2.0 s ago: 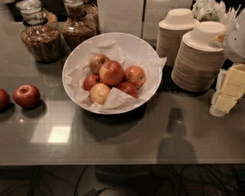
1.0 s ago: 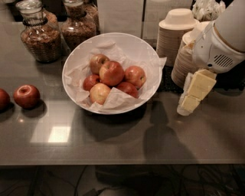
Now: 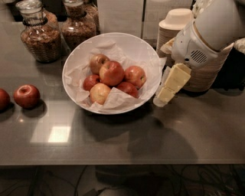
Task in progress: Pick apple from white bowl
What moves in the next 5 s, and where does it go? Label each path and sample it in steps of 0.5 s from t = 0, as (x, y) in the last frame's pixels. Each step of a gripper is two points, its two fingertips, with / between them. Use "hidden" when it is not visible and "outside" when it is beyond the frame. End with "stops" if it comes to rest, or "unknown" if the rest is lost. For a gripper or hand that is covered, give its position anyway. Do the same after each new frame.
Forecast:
robot gripper with yellow fingers: (158, 104)/(162, 49) (146, 95)/(150, 40) (134, 89)/(138, 33) (123, 89)/(128, 34) (115, 90)/(121, 38) (112, 93)/(117, 43) (110, 96)/(114, 49) (110, 96)/(115, 51) (109, 94)/(115, 56) (113, 91)/(118, 62) (112, 87)/(116, 65)

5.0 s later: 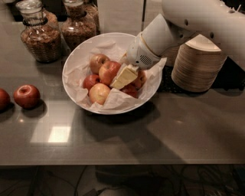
red-yellow apple: (111, 73) (111, 73) (111, 73) (110, 72) (120, 68) (127, 66) (117, 72) (112, 73) stops
robot gripper with yellow fingers: (112, 87)/(116, 65) (111, 87)/(115, 65) (112, 87)/(116, 65) (111, 86)/(115, 65) (118, 75)/(122, 55) (126, 62)/(129, 48) (128, 57)/(127, 53) (127, 58)/(126, 53) (123, 70)/(126, 44) (121, 78)/(126, 34) (113, 78)/(121, 39)

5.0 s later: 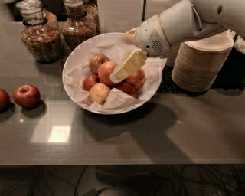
robot gripper with yellow fingers: (113, 78)/(121, 39) (110, 79)/(116, 46) (107, 77)/(111, 57) (109, 80)/(116, 52) (111, 84)/(121, 46) (112, 87)/(124, 43) (110, 88)/(120, 46) (108, 88)/(117, 50) (106, 84)/(113, 56) (105, 82)/(111, 60) (105, 82)/(111, 60)

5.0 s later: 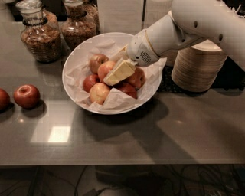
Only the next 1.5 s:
red-yellow apple: (110, 73) (113, 66) (110, 48) (108, 34)
robot gripper with yellow fingers: (105, 82)/(111, 60) (108, 75)/(113, 53) (105, 58)/(109, 33) (103, 46)/(106, 19)

